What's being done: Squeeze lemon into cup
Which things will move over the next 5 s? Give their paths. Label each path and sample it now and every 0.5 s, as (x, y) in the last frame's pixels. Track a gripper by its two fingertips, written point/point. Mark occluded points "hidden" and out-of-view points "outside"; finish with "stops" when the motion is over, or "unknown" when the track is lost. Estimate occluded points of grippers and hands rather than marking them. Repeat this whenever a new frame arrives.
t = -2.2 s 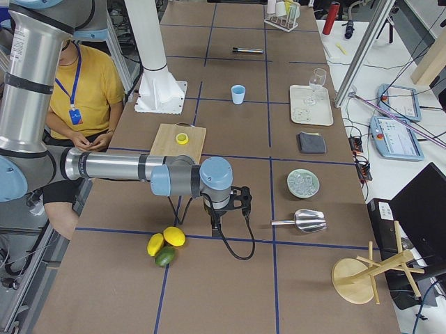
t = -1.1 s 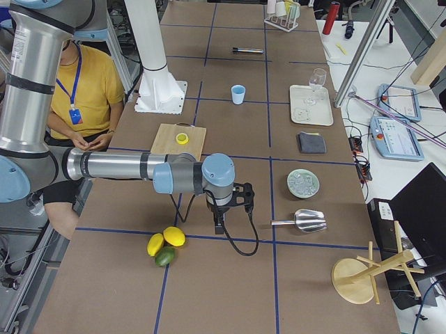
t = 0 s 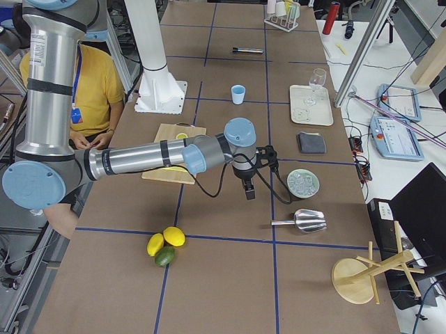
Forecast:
robot's right gripper: (244, 176)/(249, 197) (247, 157)/(256, 174) (239, 131)/(244, 146) (211, 119)/(211, 132) (192, 126)/(192, 140) (188, 129)/(187, 142) (186, 131)/(185, 144) (185, 130)/(184, 143) (185, 133)/(184, 145) stops

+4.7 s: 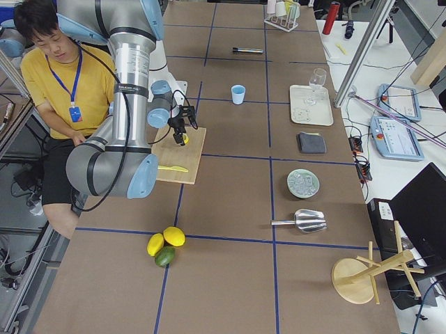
lemon slice: (184, 138) (184, 138) (184, 137) (185, 128) (187, 117) (203, 100) (222, 82) (230, 82) (237, 82) (237, 85) (238, 88)
lemon slice: (185, 138) (185, 138) (185, 137) (186, 128) (188, 117) hidden hidden hidden hidden hidden hidden
robot's right gripper: (184, 134)/(183, 145) (183, 135)/(183, 145) (184, 133)/(183, 142) (185, 122)/(184, 131) (189, 107)/(188, 113) (205, 90)/(204, 94) (224, 80)/(224, 82) (235, 81)/(235, 84) (238, 80)/(237, 83) (238, 78)/(237, 84) (238, 75)/(237, 85)

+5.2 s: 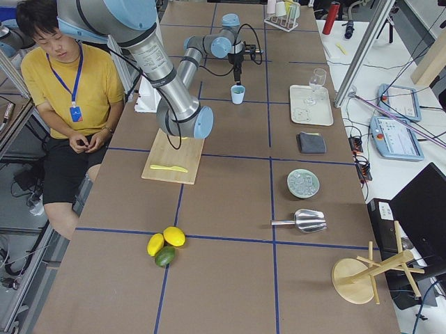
robot's left gripper: outside outside outside outside outside outside (263, 7)/(257, 13) (276, 12)/(268, 19) (274, 24)/(270, 30) (264, 38)/(261, 45) (262, 41)/(260, 49)
robot's right gripper: (240, 75)/(239, 86) (252, 91)/(256, 103) (259, 134)/(269, 148) (240, 193)/(248, 214) (222, 220)/(223, 245) (224, 217)/(223, 241) stops

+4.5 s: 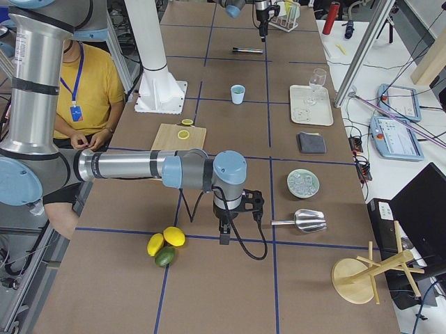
metal muddler with black tip: (247, 50) (247, 50) (247, 50) (247, 50) (247, 50) (252, 49) (256, 47) (260, 46) (260, 45) (259, 45) (257, 49)
robot's left gripper: (263, 38)/(261, 45) (262, 41)/(260, 49) (263, 44)/(261, 52) (261, 48)/(260, 54) (260, 51)/(259, 55) (260, 51)/(259, 54) (265, 50)/(264, 52) (275, 46)/(273, 48) (280, 38)/(277, 41) (273, 33)/(269, 34) (263, 38)/(258, 39)

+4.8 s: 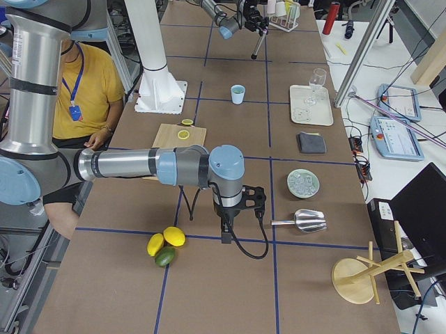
metal muddler with black tip: (259, 45) (254, 54) (248, 64) (244, 72) (243, 74) (242, 76) (246, 75) (254, 71) (253, 62) (250, 51) (248, 40)
robot's left gripper: (266, 35)/(261, 36) (258, 45)/(253, 45) (251, 55)/(247, 56) (249, 60)/(244, 61) (246, 68)/(241, 70) (246, 65)/(242, 67) (257, 55)/(252, 57) (264, 64)/(259, 67) (263, 71)/(259, 74) (262, 57)/(258, 60) (257, 41)/(255, 44)

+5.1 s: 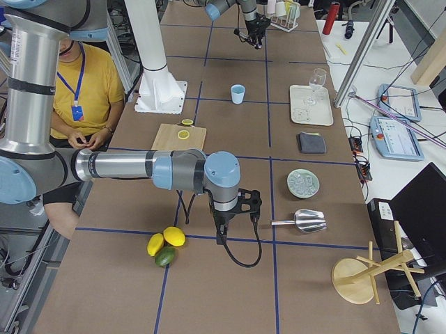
metal muddler with black tip: (247, 39) (245, 42) (242, 46) (241, 49) (242, 51) stops
robot's left gripper: (257, 41)/(254, 44) (254, 41)/(253, 44) (254, 48)/(253, 51) (254, 51)/(253, 54) (254, 52)/(254, 55) (256, 48)/(255, 55) (264, 27)/(260, 35) outside/(253, 7) outside stops

